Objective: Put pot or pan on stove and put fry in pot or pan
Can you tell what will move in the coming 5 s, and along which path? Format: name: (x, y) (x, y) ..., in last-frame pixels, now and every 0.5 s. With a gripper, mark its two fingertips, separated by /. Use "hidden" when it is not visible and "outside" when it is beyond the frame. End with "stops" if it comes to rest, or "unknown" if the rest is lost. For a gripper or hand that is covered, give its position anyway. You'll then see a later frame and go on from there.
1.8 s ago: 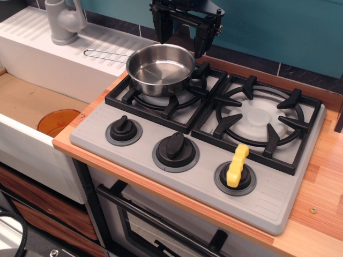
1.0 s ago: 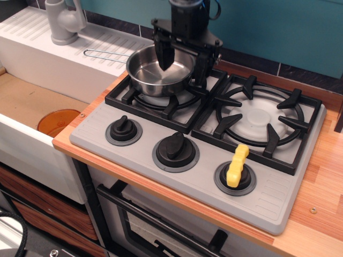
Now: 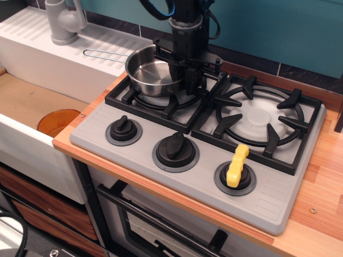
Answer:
small steel pan with wire handle: (158, 70) (158, 51) (168, 39) (201, 57) (232, 83) (262, 88) (258, 77) (252, 81) (252, 91) stops
black robot gripper: (177, 86)/(189, 94) (179, 64)/(190, 71) (193, 51)/(201, 58) (230, 73)/(238, 79) (263, 102)/(273, 108) (294, 108)/(304, 115) (287, 97)/(297, 104) (275, 91)/(298, 101) (264, 82)/(305, 98) (249, 56)/(294, 72) (246, 50)/(292, 66)

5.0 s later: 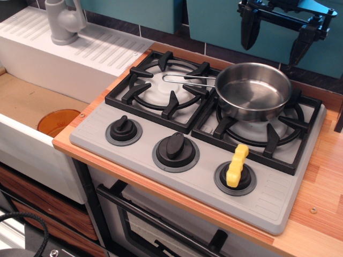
yellow crinkle-cut toy fry: (237, 166) (237, 166) (237, 166) (237, 166) (237, 166) (237, 166) (237, 166) (236, 168) (238, 143) (248, 93) (250, 66)
black robot gripper: (246, 50)/(292, 66) (225, 68)/(273, 88) (212, 96)/(261, 119) (209, 132)/(260, 156) (209, 150)/(258, 172) (210, 158)/(254, 178) (219, 170)/(247, 181) (224, 175)/(241, 182) (225, 150)/(246, 158) (235, 103)/(255, 109) (238, 77)/(257, 82)

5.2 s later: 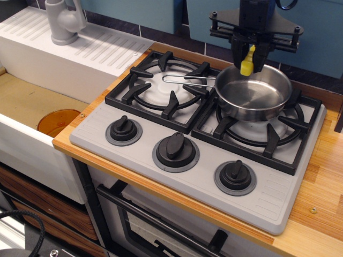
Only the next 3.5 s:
yellow crinkle-cut toy fry: (250, 58) (245, 90) (238, 95) stops
black robot gripper: (238, 69)/(256, 73) (233, 70)/(261, 77) (221, 62)/(267, 73) (201, 44)/(242, 56) (180, 36)/(217, 48) (184, 47)/(222, 56) (197, 63)/(236, 71) (199, 64)/(237, 73)

